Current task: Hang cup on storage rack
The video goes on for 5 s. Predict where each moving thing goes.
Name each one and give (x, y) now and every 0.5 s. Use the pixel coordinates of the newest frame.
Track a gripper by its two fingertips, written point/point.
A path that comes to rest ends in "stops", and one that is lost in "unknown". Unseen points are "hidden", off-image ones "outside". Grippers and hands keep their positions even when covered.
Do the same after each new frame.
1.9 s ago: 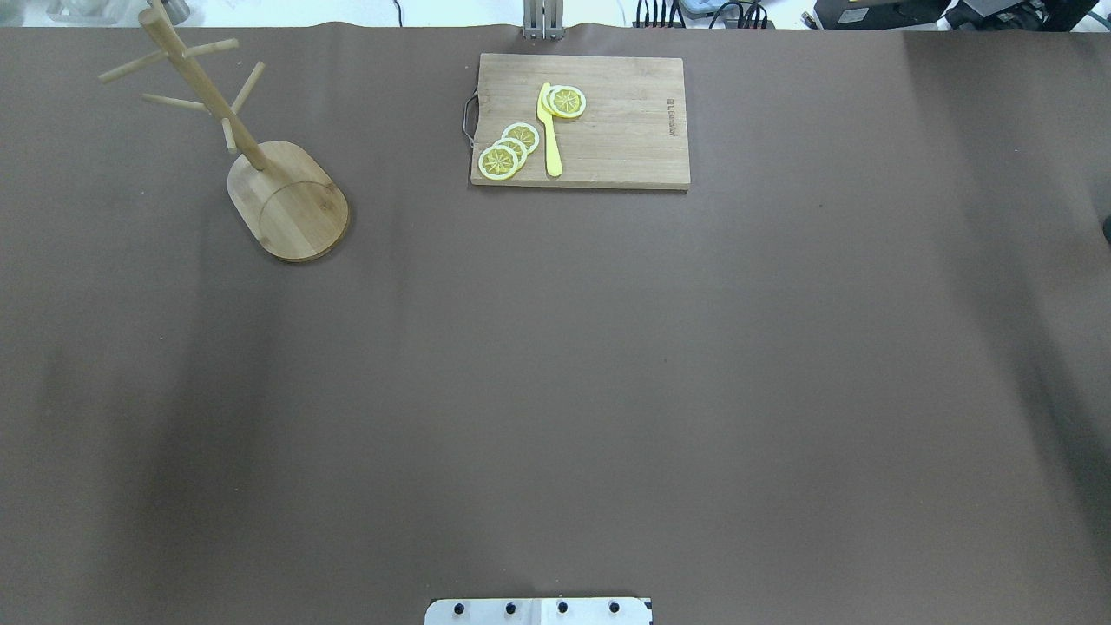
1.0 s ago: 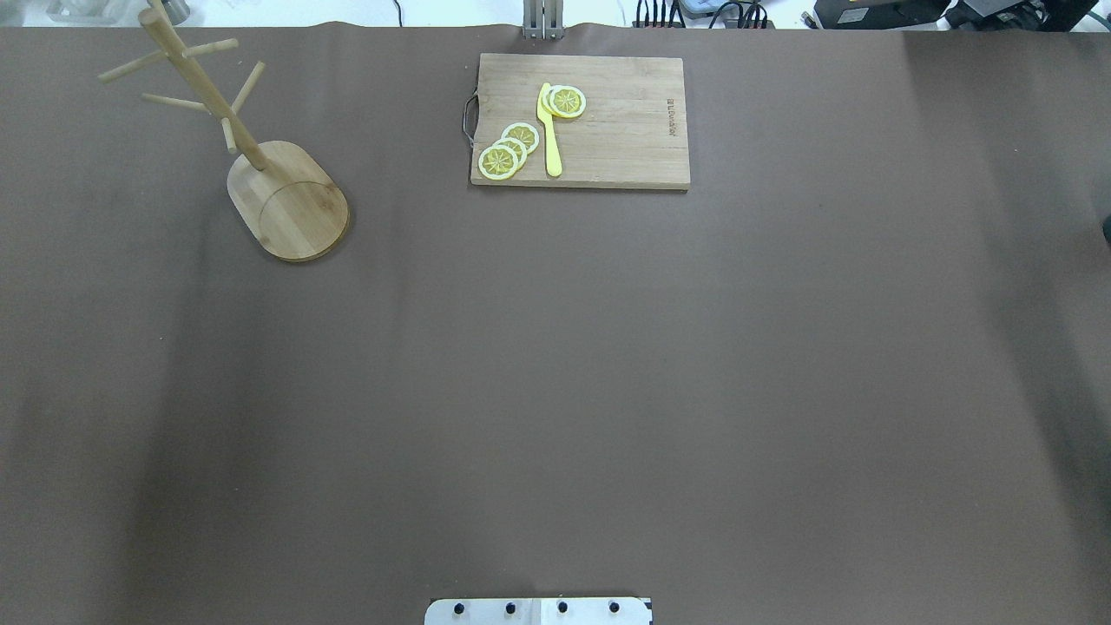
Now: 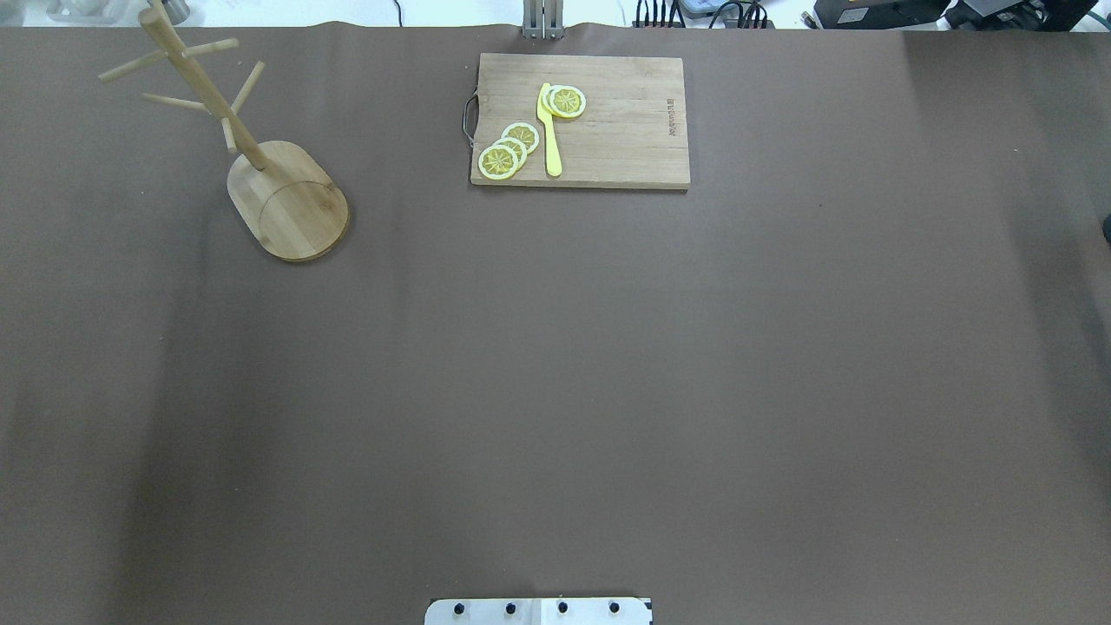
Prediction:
blue mug: (1108, 229) (1108, 229) (1108, 229) (1108, 229) (1108, 229) (1104, 232) (1065, 180) (913, 188) (690, 247) (598, 286) (553, 315)
robot's right gripper: outside outside outside outside outside outside outside (949, 175)/(952, 176) (715, 249)/(719, 251) (587, 322)/(590, 324) (553, 344)/(556, 347)

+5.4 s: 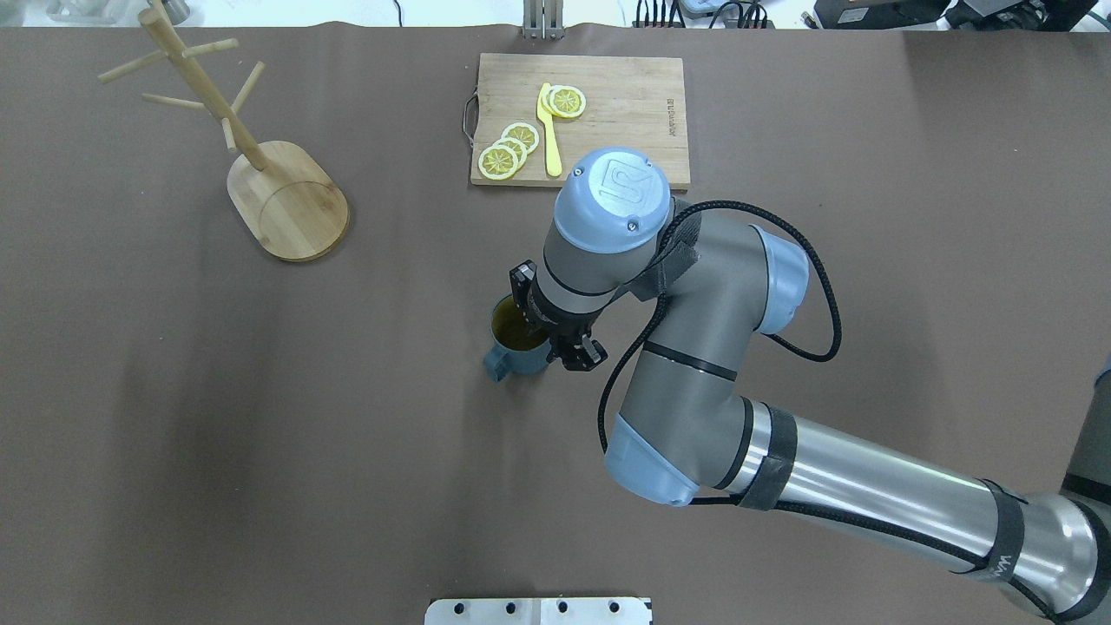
blue mug: (519, 337) (520, 337) (520, 337) (521, 337) (521, 337) (521, 337) (521, 337) (521, 336) (521, 334) (500, 290) (473, 231)
robot's left gripper: outside outside/(44, 245) (153, 260)/(189, 274) (318, 295)/(361, 322) (397, 372)/(450, 403) (453, 382)/(504, 415) (446, 359)/(496, 392) (457, 352)/(507, 384) (479, 353)/(513, 374) (503, 353)/(515, 360) (480, 285)/(491, 288)
robot's right gripper: (535, 332)/(553, 354) (607, 233)/(656, 290) (727, 214)/(786, 257) (765, 204)/(830, 231) (778, 194)/(843, 216) stops

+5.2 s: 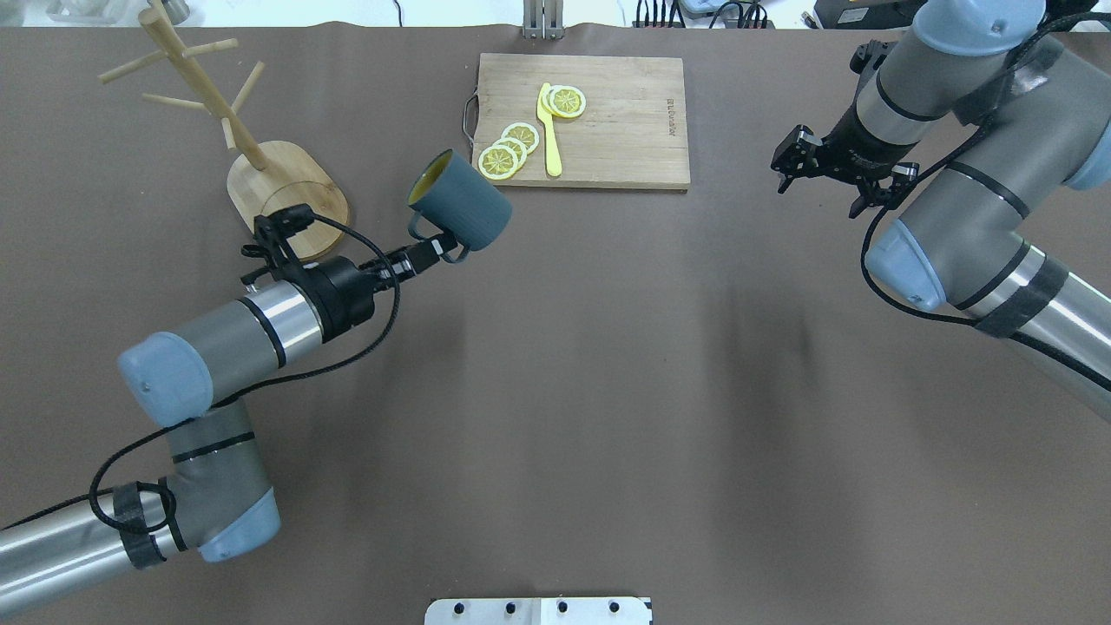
blue mug: (460, 203) (378, 112) (303, 57) (257, 32) (228, 33) (229, 42) stops
robot's left gripper: (447, 242)/(456, 240) (368, 127)/(366, 113) (281, 69)/(274, 52) (258, 57)/(248, 40) (228, 57)/(217, 40) (217, 75)/(184, 25) (183, 79)/outside (44, 106)/(2, 21) outside outside outside
robot's right gripper: (780, 189)/(845, 210) (783, 185)/(849, 205) (780, 185)/(846, 205) (775, 189)/(841, 208) (772, 192)/(838, 211) (768, 190)/(834, 209) (767, 186)/(833, 206) (776, 176)/(843, 196) (810, 145)/(878, 166) (933, 118)/(1008, 132) (1056, 123)/outside

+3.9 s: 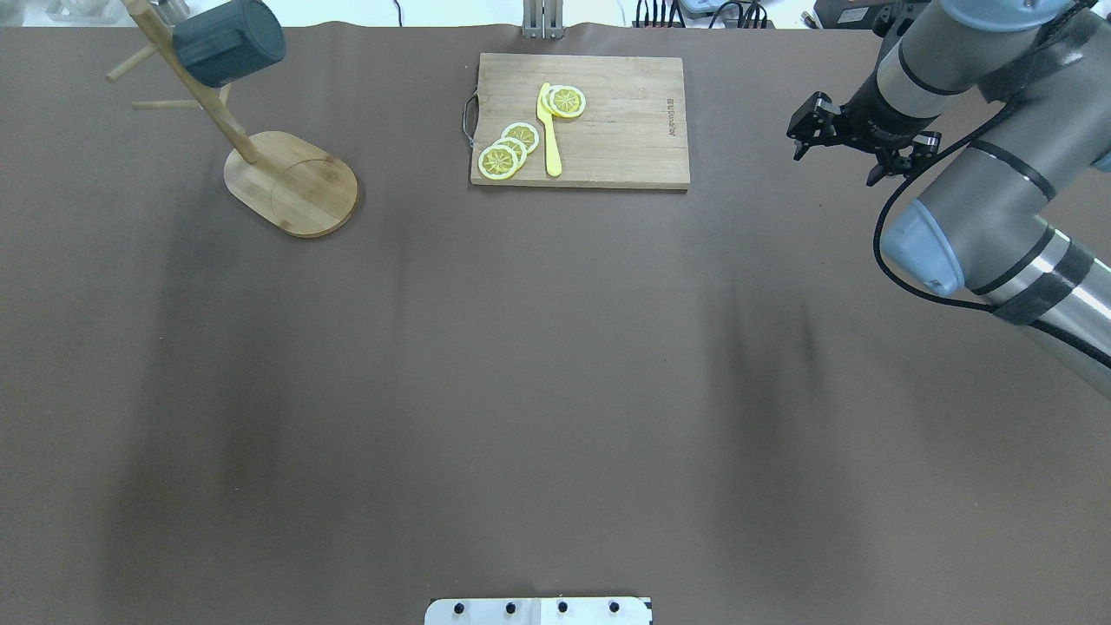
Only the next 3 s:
robot's right gripper: (795, 157)/(862, 178) (890, 122)/(963, 138) (1026, 121)/(1107, 127) (1109, 136)/outside outside outside outside

